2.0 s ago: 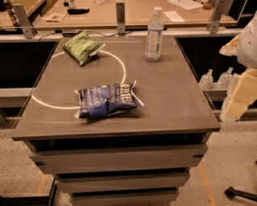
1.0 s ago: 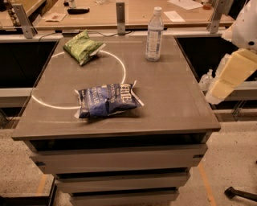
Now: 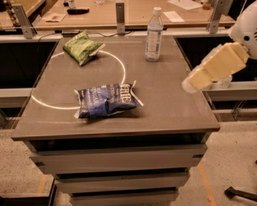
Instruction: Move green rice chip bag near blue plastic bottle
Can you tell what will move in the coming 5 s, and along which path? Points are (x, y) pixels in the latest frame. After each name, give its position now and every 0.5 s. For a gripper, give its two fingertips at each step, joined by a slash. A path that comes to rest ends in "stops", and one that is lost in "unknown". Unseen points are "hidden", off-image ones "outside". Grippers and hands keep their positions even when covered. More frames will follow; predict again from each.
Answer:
robot gripper: (188, 88)/(188, 80) (163, 80)/(165, 75) (143, 70)/(146, 65) (128, 60)/(131, 56) (113, 57)/(116, 53) (97, 57)/(100, 52) (88, 55)/(91, 50) (85, 54)/(89, 49) (78, 54)/(82, 48) (70, 56)/(73, 48) (64, 57)/(67, 49)

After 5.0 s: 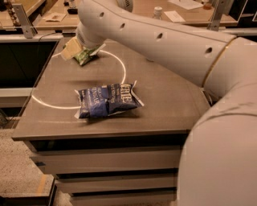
green chip bag: (83, 47) (83, 47) (83, 48) (79, 47) (69, 46) (67, 44) (72, 45) (84, 42) (99, 40) (112, 42) (123, 46)
robot gripper: (64, 57)/(67, 49) (62, 57)/(66, 48) (63, 58)/(68, 48) (65, 59)/(69, 48) (65, 60)/(69, 47) (68, 51)/(70, 44) (76, 44)/(77, 41) (88, 40)/(89, 37) (103, 38)/(104, 35) (117, 39)/(118, 36) (128, 42)/(130, 39)

